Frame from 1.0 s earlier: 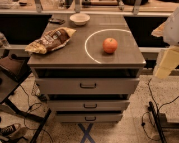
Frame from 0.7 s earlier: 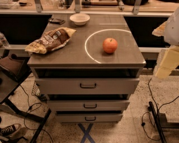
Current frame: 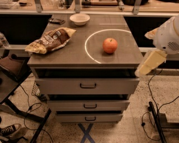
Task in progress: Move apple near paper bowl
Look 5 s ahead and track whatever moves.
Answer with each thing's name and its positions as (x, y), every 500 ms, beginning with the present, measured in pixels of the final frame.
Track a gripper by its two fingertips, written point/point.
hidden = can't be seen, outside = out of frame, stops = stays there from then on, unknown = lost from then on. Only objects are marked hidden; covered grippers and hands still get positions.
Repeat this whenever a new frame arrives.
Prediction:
robot gripper: (138, 74)/(146, 35) (126, 62)/(142, 31) (118, 47)/(139, 22) (115, 48)/(137, 26) (111, 51)/(133, 31) (106, 54)/(127, 37) (102, 55)/(121, 40) (99, 52)/(117, 37) (99, 51)/(115, 39) (99, 50)/(112, 39) (100, 49)/(109, 40)

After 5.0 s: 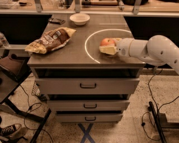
red apple: (108, 46) (107, 41) (108, 28) (105, 21) (102, 13) (108, 9) (111, 7) (107, 12) (103, 16) (101, 19) (100, 19)
robot gripper: (100, 49)/(109, 40) (100, 44)/(108, 35) (100, 32)/(109, 22) (98, 23)/(106, 15) (95, 15)/(103, 8) (101, 10)/(108, 4) (104, 8)/(112, 3) (100, 14)/(107, 8) (96, 17)/(103, 12) (94, 20)/(101, 15) (94, 20)/(100, 15)

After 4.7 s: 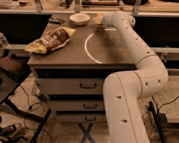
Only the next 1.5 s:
robot gripper: (94, 20)/(100, 15) (94, 20)/(100, 15) (91, 21)/(102, 15) (89, 22)/(105, 15)

